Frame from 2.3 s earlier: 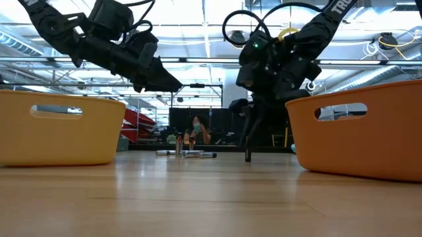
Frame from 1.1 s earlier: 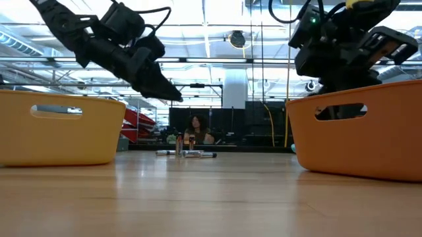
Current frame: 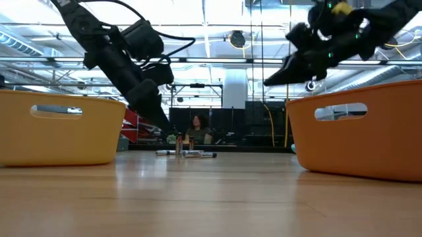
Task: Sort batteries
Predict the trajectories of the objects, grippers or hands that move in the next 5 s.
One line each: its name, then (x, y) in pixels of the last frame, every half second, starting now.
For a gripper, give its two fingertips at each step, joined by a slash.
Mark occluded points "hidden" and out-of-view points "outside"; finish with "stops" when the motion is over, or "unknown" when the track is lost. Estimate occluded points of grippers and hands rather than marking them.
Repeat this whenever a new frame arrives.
copper-top battery: (179, 147) (179, 147) (179, 147) (169, 103) hidden hidden hidden hidden hidden hidden hidden
copper-top battery: (191, 145) (191, 145) (191, 145) (191, 145) (191, 145) (191, 145) (191, 145) (191, 145) (191, 131) (189, 94) hidden
robot's left gripper: (171, 131)/(171, 131) (180, 139)/(180, 139) (185, 144)/(185, 145) (175, 102)/(174, 100) (93, 140)/(93, 135) (154, 112)/(154, 107) (180, 125)/(180, 126) (190, 141)/(191, 140) (195, 147)/(196, 147) (193, 97)/(193, 96) (98, 97)/(97, 95)
robot's right gripper: (265, 84)/(264, 83) (256, 99)/(256, 99) (255, 102)/(255, 102) (255, 103)/(255, 102) (256, 103)/(255, 103) (256, 104)/(255, 103) (255, 114)/(255, 113) (253, 119)/(252, 118) stops

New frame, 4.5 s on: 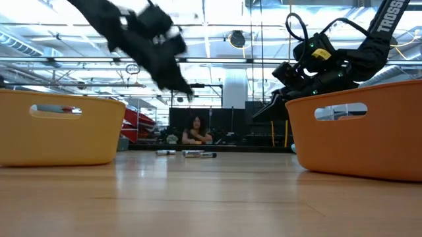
robot's left gripper: (193, 97)/(193, 96) (98, 97)/(97, 95) (66, 130)/(67, 129) (78, 127)/(79, 121) (153, 97)/(156, 93) (166, 127)/(168, 127) (196, 103)/(199, 104) (201, 93)/(204, 93) (200, 112)/(203, 112) (198, 112)/(200, 113) (196, 122)/(198, 123)
robot's right gripper: (253, 119)/(253, 119) (253, 119)/(253, 119) (253, 119)/(253, 119) (253, 119)/(253, 119) (252, 118)/(252, 118) (252, 118)/(252, 117) (248, 94)/(250, 94) (242, 102)/(244, 102) (234, 104)/(235, 105) (232, 101)/(233, 101) (237, 100)/(238, 100)

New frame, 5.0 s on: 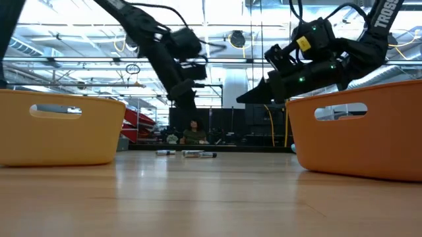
silver battery: (187, 153) (187, 153) (187, 153) (187, 153) (187, 153) (185, 153) (169, 114) hidden hidden hidden hidden
robot's left gripper: (195, 120)/(197, 121) (193, 144)/(193, 146) (192, 146)/(191, 147) (191, 146)/(191, 148) (193, 148)/(192, 149) (189, 154)/(189, 154) (192, 117)/(192, 117) (110, 111)/(110, 111) (87, 143)/(87, 143) (93, 145)/(93, 145) (94, 145)/(94, 145)
robot's right gripper: (237, 100)/(238, 100) (242, 101)/(243, 102) (249, 110)/(249, 110) (250, 109)/(251, 109) (250, 109)/(250, 109) (250, 111)/(251, 111) (251, 114)/(252, 113) (251, 116)/(252, 115) (250, 111)/(250, 111) (252, 116)/(252, 116) (252, 117)/(252, 117)

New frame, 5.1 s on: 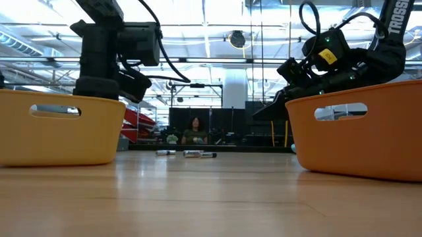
silver battery: (193, 154) (193, 154) (193, 154) (194, 154) (195, 154) (196, 154) (174, 125) (160, 107) hidden hidden hidden
robot's left gripper: (93, 145)/(93, 145) (125, 111)/(125, 109) (172, 126)/(174, 125) (198, 134)/(203, 132) (188, 152)/(191, 154) (185, 162)/(186, 162) (181, 150)/(181, 150) (114, 92)/(115, 90) (53, 141)/(53, 141) (54, 145)/(55, 144) (102, 113)/(104, 109)

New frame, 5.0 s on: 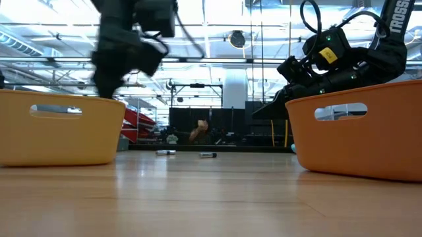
silver battery with black end: (163, 153) (163, 153) (163, 153) (169, 144) (178, 131) hidden hidden hidden hidden hidden hidden
silver battery: (169, 152) (169, 152) (169, 152) (177, 153) (190, 154) (202, 155) (216, 156) (232, 157) (246, 158) (261, 158) (284, 160)
silver battery with black end: (208, 155) (208, 155) (208, 155) (208, 155) (208, 155) (211, 155) (211, 155) (210, 155) (210, 155) (210, 155) (192, 155)
robot's left gripper: (102, 113)/(104, 109) (154, 137)/(157, 139) (157, 149)/(158, 151) (165, 154)/(167, 155) (168, 154)/(168, 154) (148, 103)/(148, 102) (77, 139)/(76, 139) (140, 112)/(139, 111) (191, 134)/(192, 135) (207, 141)/(210, 140) (217, 152)/(221, 152)
robot's right gripper: (252, 116)/(252, 116) (252, 117)/(252, 117) (252, 117)/(252, 117) (252, 119)/(252, 118) (252, 118)/(252, 118) (254, 122)/(254, 122) (251, 116)/(251, 116) (251, 114)/(251, 114) (252, 135)/(251, 134) (271, 138)/(263, 135) (281, 138)/(272, 135)

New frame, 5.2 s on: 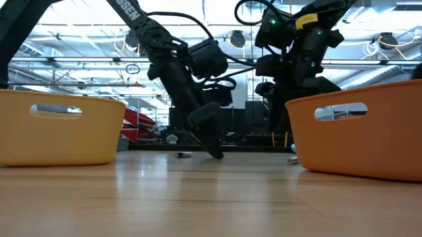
silver battery: (295, 160) hidden hidden hidden hidden hidden hidden hidden (323, 163) stops
silver battery with black end: (183, 155) (159, 153) (146, 153) (140, 152) (134, 152) (105, 114) hidden hidden hidden hidden hidden
yellow plastic basket: (59, 128) (59, 128) (59, 128) (59, 128) (59, 128) (59, 128) (59, 128) (75, 129) (94, 129) (101, 130) (102, 130)
orange plastic basket: (366, 132) (366, 132) (366, 132) (366, 132) (366, 132) (366, 132) (366, 132) (366, 132) (394, 131) (412, 130) (412, 130)
robot's left gripper: (214, 161)/(217, 163) (190, 127)/(191, 128) (145, 140)/(150, 140) (126, 151)/(129, 154) (133, 157)/(133, 157) (177, 108)/(177, 108) (81, 111)/(77, 110) (119, 145)/(117, 147) (153, 136)/(149, 137) (161, 127)/(159, 129) (145, 131)/(141, 133)
robot's right gripper: (279, 134)/(270, 131) (283, 135)/(274, 133) (279, 132)/(269, 129) (277, 132)/(268, 128) (277, 131)/(268, 128) (275, 131)/(267, 127) (280, 131)/(272, 128) (297, 131)/(286, 132) (350, 140)/(337, 143) (319, 149)/(309, 147) (334, 170)/(319, 165)

